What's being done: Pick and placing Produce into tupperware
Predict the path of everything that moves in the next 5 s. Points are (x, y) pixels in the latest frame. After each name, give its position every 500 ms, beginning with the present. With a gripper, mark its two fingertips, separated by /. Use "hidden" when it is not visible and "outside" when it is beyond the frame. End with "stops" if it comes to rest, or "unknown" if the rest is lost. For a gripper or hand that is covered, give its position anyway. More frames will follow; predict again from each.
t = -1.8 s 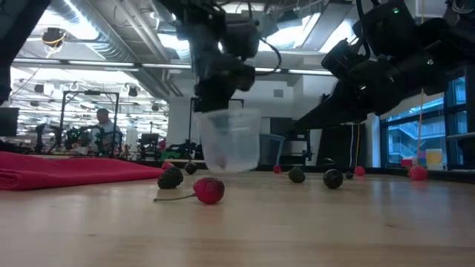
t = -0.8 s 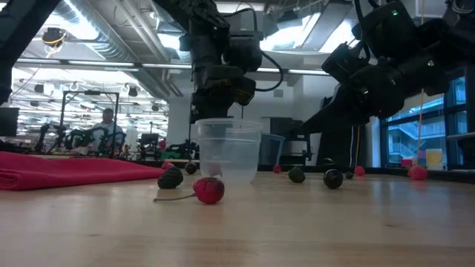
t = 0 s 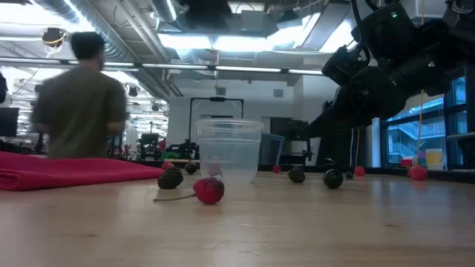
blackberry: (296, 175) (296, 175) (296, 175) (304, 175) (307, 175) (307, 175) (307, 174) (307, 174) (306, 174) (300, 174) (296, 174)
robot's left gripper: (227, 30)/(228, 16) (193, 39)/(185, 23) (171, 69)/(160, 56) (171, 70)/(160, 57) (170, 71)/(160, 58) (170, 74)/(159, 62) (169, 77)/(158, 66) (168, 79)/(157, 68) (168, 80)/(157, 69) (166, 86)/(155, 75) (165, 88)/(154, 78)
robot's right gripper: (303, 133)/(299, 136) (299, 135)/(299, 138) (280, 152)/(282, 152) (289, 185)/(291, 182) (299, 189)/(299, 185) (305, 194)/(306, 190) (319, 186)/(318, 183) (309, 184)/(309, 181) (306, 181)/(306, 179) (301, 182)/(302, 180) (301, 181)/(301, 180)

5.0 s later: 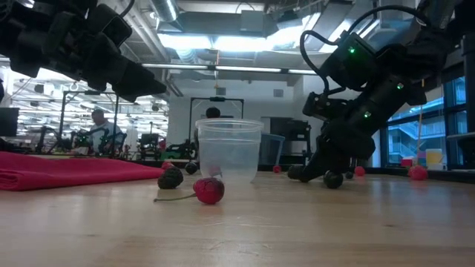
red raspberry: (214, 170) (214, 170) (214, 170) (214, 170) (214, 170) (214, 170) (214, 170) (214, 170) (221, 170) (228, 171) (231, 171)
blackberry: (296, 174) (295, 174) (294, 175) (294, 175) (294, 175) hidden hidden (219, 125) (217, 144) (216, 163) (215, 171)
robot's left gripper: (165, 88)/(154, 78) (165, 88)/(154, 78) (165, 88)/(154, 78) (165, 89)/(154, 78) (165, 89)/(154, 78) (163, 95)/(151, 86) (162, 97)/(150, 88) (162, 97)/(150, 88) (162, 97)/(150, 88) (161, 99)/(149, 90) (159, 104)/(146, 97)
robot's right gripper: (301, 181)/(301, 180) (301, 182)/(302, 181) (292, 173)/(291, 171) (288, 185)/(288, 182) (289, 185)/(289, 184) (272, 105)/(273, 106) (224, 93)/(224, 96) (216, 129)/(216, 130) (220, 127)/(219, 129) (260, 59)/(257, 67) (308, 114)/(299, 119)

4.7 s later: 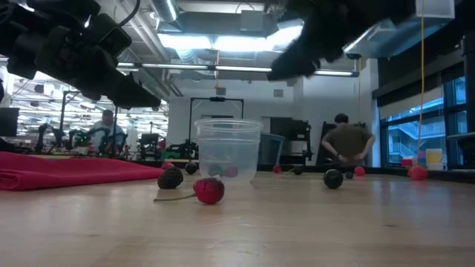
black cherry: (333, 179) (333, 179) (333, 179) (333, 179) (332, 179) (332, 179) hidden hidden hidden (229, 171) (229, 171)
robot's right gripper: (273, 71)/(269, 80) (321, 131)/(311, 136) (319, 155)/(310, 155) (327, 197)/(318, 191) (332, 202)/(325, 198) (330, 196)/(326, 193) (290, 113)/(289, 116) (239, 61)/(239, 64) (225, 129)/(225, 129) (224, 130)/(224, 131) (220, 61)/(217, 67)

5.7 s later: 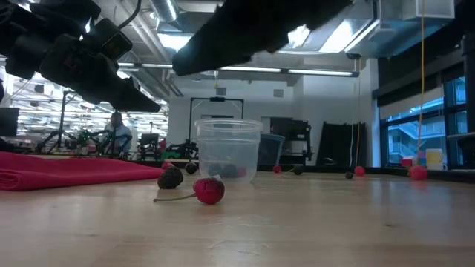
red cherry with stem: (209, 191) (209, 191) (209, 191) hidden hidden hidden hidden hidden (235, 159) (234, 168) (233, 170)
robot's right gripper: (176, 65)/(176, 71) (213, 118)/(211, 124) (208, 141)/(207, 146) (184, 205)/(189, 195) (193, 207)/(195, 202) (214, 62)/(214, 64) (233, 87)/(233, 89) (231, 122)/(231, 123) (229, 135)/(230, 136) (219, 105)/(221, 110) (182, 35)/(192, 44)

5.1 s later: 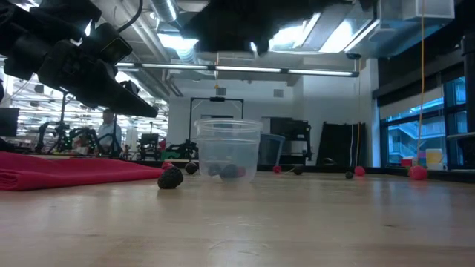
clear plastic container: (229, 151) (228, 149) (225, 146) (220, 145) (221, 141) (227, 132) (233, 122) (245, 119) (267, 127) (278, 144) (273, 151)
red raspberry: (240, 171) hidden hidden (211, 166) (210, 163) (214, 154) (219, 145) (233, 142) (263, 148) (278, 166) (273, 172)
blackberry: (215, 171) (214, 169) (213, 169) (213, 170) (213, 167) (217, 160) (221, 152) (237, 148) (271, 152) (286, 167) (282, 172)
black cherry: (229, 171) (227, 171) (225, 170) (223, 167) (223, 163) (228, 154) (233, 146) (248, 143) (277, 149) (293, 166) (289, 171)
red cherry with stem: (232, 170) hidden hidden (222, 158) (223, 155) (229, 148) (235, 141) (250, 139) (278, 143) (293, 162) (287, 170)
robot's right gripper: (183, 35)/(195, 48) (167, 106)/(183, 113) (139, 146)/(161, 146) (139, 135)/(160, 135) (193, 83)/(202, 73) (221, 131)/(223, 116) (226, 128)/(226, 127) (249, 73)/(249, 73) (275, 113)/(275, 113) (278, 153)/(278, 153) (271, 149)/(269, 151)

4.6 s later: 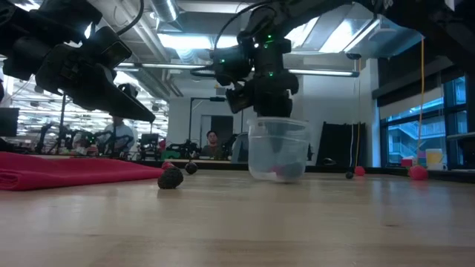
robot's left gripper: (154, 118)/(143, 113) (154, 118)/(143, 114) (153, 121)/(142, 116) (152, 120)/(140, 115) (152, 93)/(135, 84) (154, 71)/(135, 57) (188, 92)/(168, 86) (186, 158)/(182, 157) (178, 184)/(175, 189) (177, 187)/(175, 190) (213, 121)/(214, 119)
robot's right gripper: (276, 153)/(276, 153) (271, 149)/(269, 152) (243, 85)/(243, 92) (198, 55)/(204, 57) (219, 90)/(229, 90) (316, 89)/(313, 98) (350, 112)/(342, 121) (353, 112)/(342, 120) (353, 113)/(341, 120) (353, 114)/(341, 120) (350, 117)/(340, 123)

